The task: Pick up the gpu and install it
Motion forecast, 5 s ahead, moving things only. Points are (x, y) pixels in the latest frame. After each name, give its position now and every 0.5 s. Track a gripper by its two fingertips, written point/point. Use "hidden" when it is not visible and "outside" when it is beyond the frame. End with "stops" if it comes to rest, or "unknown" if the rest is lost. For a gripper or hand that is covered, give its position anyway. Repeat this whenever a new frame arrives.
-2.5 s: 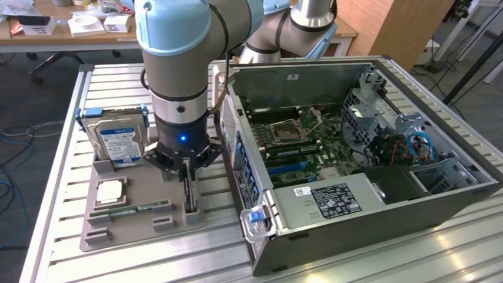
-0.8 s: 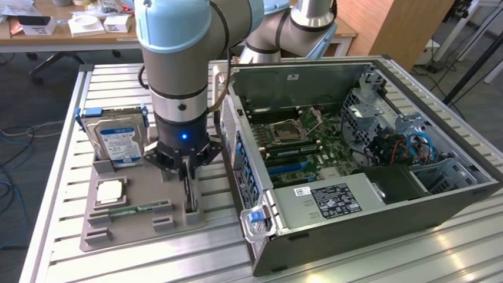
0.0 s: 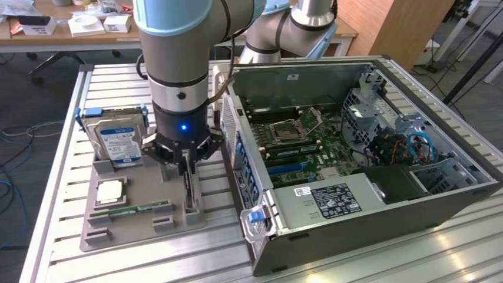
graphics card: (188, 174) (188, 169) (188, 164) (187, 159) (186, 153) (186, 146) (185, 138) (185, 130) (185, 122) (185, 113) (184, 101)
gripper: (191, 171)/(182, 172) (191, 167)/(182, 168) (191, 162)/(181, 163) (190, 156)/(181, 157) (190, 149)/(180, 150) (190, 142)/(180, 143) (189, 134)/(179, 135) (189, 127)/(178, 128) (189, 119)/(177, 120) (188, 110)/(177, 111) (188, 97)/(176, 98)

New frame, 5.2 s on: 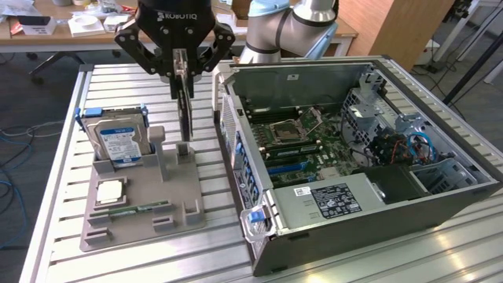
graphics card: (183, 97) (183, 94) (183, 91) (187, 90) (192, 90) (197, 90) (206, 90) (219, 89) (232, 89) (244, 89) (257, 89)
gripper: (188, 95)/(175, 96) (187, 92)/(175, 93) (187, 89)/(175, 90) (187, 89)/(175, 89) (192, 89)/(180, 89) (199, 88)/(187, 89) (210, 87)/(198, 88) (221, 86)/(210, 87) (233, 85)/(222, 86) (245, 85)/(235, 85) (258, 84)/(248, 84)

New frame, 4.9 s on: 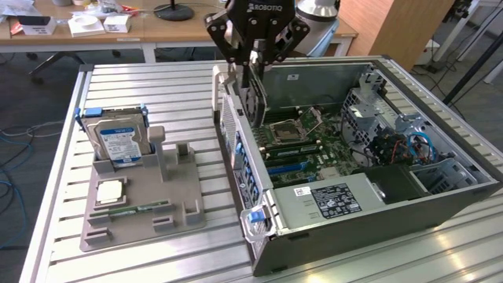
graphics card: (255, 89) (269, 88) (282, 88) (293, 87) (303, 86) (314, 86) (324, 85) (333, 84) (338, 84) (339, 84) (342, 83)
gripper: (256, 84)/(245, 84) (269, 83)/(258, 83) (281, 82)/(271, 82) (293, 81)/(284, 81) (306, 80)/(296, 80) (317, 79)/(308, 79) (328, 78)/(319, 78) (337, 77)/(329, 78) (342, 77)/(333, 77) stops

